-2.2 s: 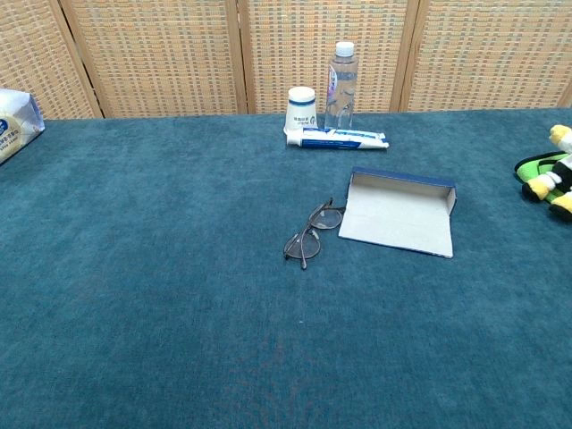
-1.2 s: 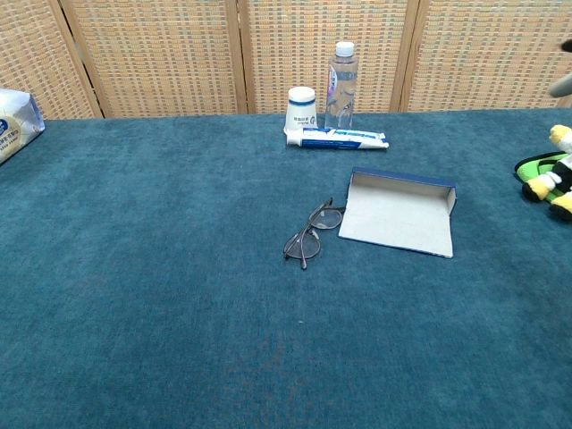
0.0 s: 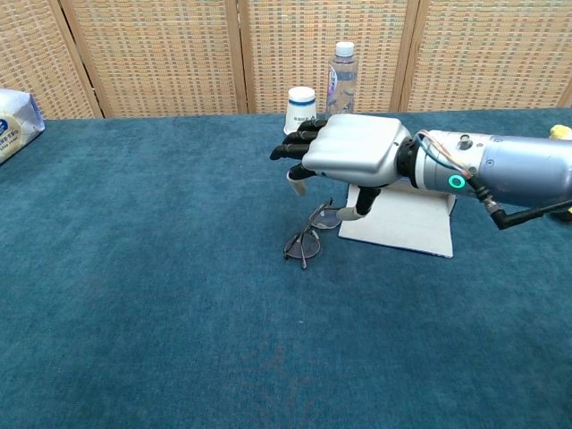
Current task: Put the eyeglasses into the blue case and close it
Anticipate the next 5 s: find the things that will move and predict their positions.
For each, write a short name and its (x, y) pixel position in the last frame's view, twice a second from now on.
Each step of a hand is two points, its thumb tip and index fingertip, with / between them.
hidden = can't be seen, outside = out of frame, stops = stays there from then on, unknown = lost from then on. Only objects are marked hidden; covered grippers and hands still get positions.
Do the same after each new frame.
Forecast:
thin-framed eyeglasses: (315, 231) (315, 231) (318, 233) (317, 231) (312, 218) (335, 200) (368, 187) (373, 192) (379, 196) (390, 200) (406, 203)
five-fingered robot hand: (338, 214)/(302, 194) (327, 224)/(297, 207) (324, 230)/(310, 217) (322, 230)/(317, 219) (319, 216)/(318, 206) (341, 199)/(341, 188) (370, 188)/(371, 175) (367, 191)/(374, 179) (372, 195)/(380, 183) (384, 199)/(391, 186) (400, 201)/(407, 189)

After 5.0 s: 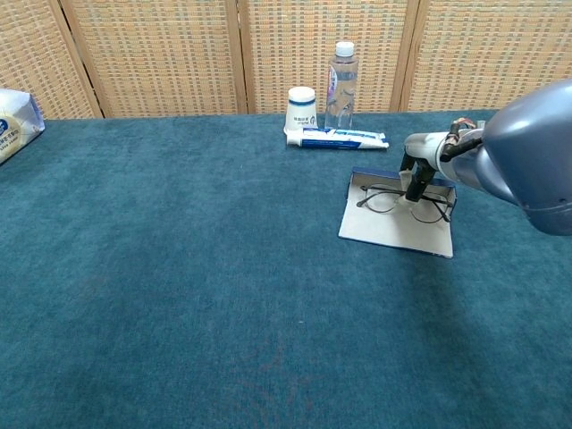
thin-framed eyeglasses: (406, 203) (393, 205) (393, 205) (393, 205) (393, 205) (394, 204) (394, 204) (394, 197) (394, 192) stops
blue glasses case: (399, 212) (399, 212) (399, 212) (399, 212) (399, 212) (399, 211) (399, 210) (399, 200) (399, 192) stops
five-fingered robot hand: (400, 201)/(407, 189) (387, 210)/(391, 189) (378, 206)/(376, 178) (376, 221)/(364, 186) (385, 249)/(371, 213) (390, 252)/(377, 219) (391, 248)/(379, 220) (393, 233)/(384, 210) (393, 218)/(388, 200) (391, 209)/(391, 195) (394, 204)/(395, 191)

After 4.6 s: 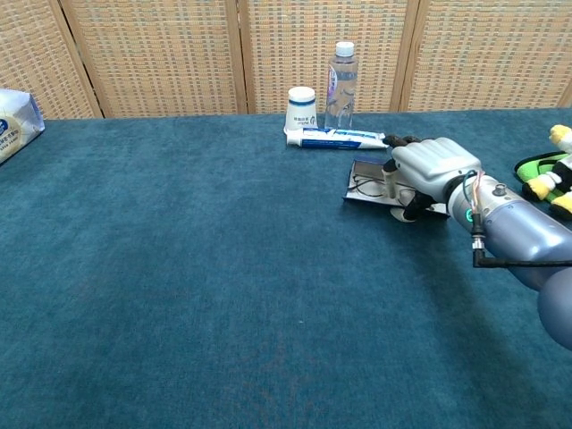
blue glasses case: (398, 188) (400, 190) (417, 209) (435, 230) (444, 246) (435, 240) (425, 228) (419, 220) (418, 223) stops
five-fingered robot hand: (391, 210)/(391, 197) (395, 203)/(396, 189) (424, 213)/(424, 200) (451, 231)/(449, 218) (459, 249)/(454, 234) (443, 242)/(435, 225) (428, 223)/(421, 206) (419, 212)/(412, 194) (423, 218)/(385, 168) (432, 235)/(372, 169) (434, 252)/(376, 195)

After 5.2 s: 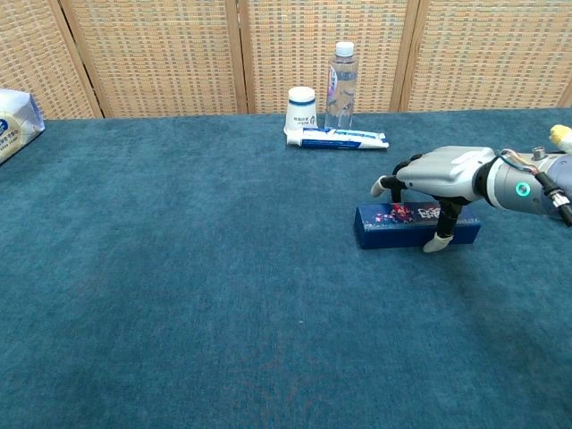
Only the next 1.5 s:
five-fingered robot hand: (425, 249)/(374, 195) (415, 236)/(390, 195) (424, 244)/(370, 180) (523, 201)/(480, 96)

